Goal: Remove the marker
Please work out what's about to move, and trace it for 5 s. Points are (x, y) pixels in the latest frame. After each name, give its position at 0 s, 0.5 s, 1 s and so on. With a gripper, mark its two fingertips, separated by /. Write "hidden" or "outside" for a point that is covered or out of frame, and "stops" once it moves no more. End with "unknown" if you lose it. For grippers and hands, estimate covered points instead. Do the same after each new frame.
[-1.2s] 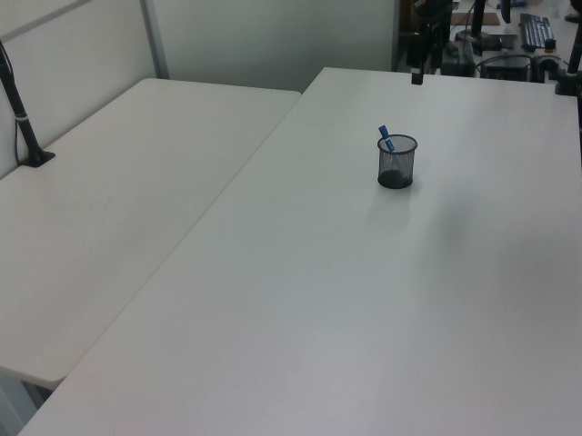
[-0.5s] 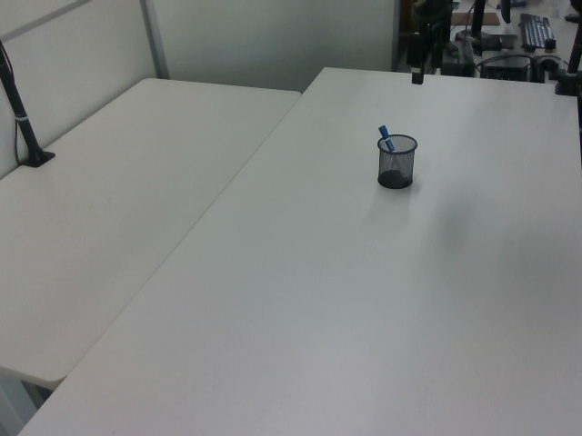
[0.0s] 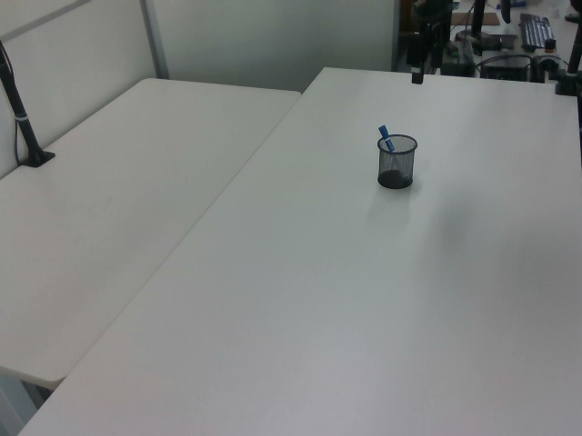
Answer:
blue and white marker: (393, 154) (393, 154) (393, 154) (393, 154) (393, 154) (392, 150) (387, 127) (405, 132) (419, 175) (421, 218) (417, 230)
gripper: (435, 68)/(418, 83) (431, 69)/(413, 84) (409, 86)/(390, 100) (395, 120)/(382, 133) (387, 128)/(381, 134) (383, 134)/(379, 138) (374, 111)/(370, 114) (389, 86)/(386, 88) (401, 173)/(399, 176) (400, 200)/(398, 204) (395, 194)/(391, 207)

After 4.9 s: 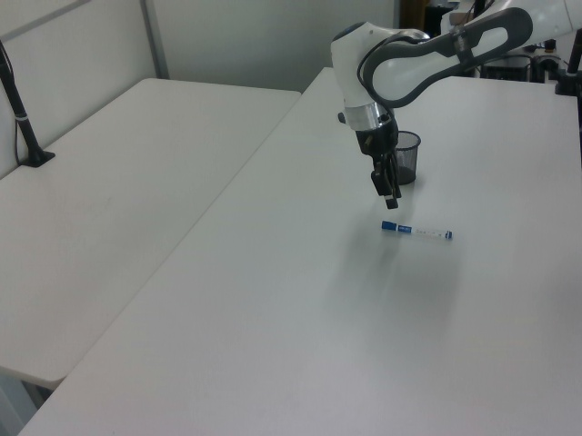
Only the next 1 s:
gripper: (397, 200)/(394, 208) (392, 141)/(382, 160) (414, 95)/(397, 113)

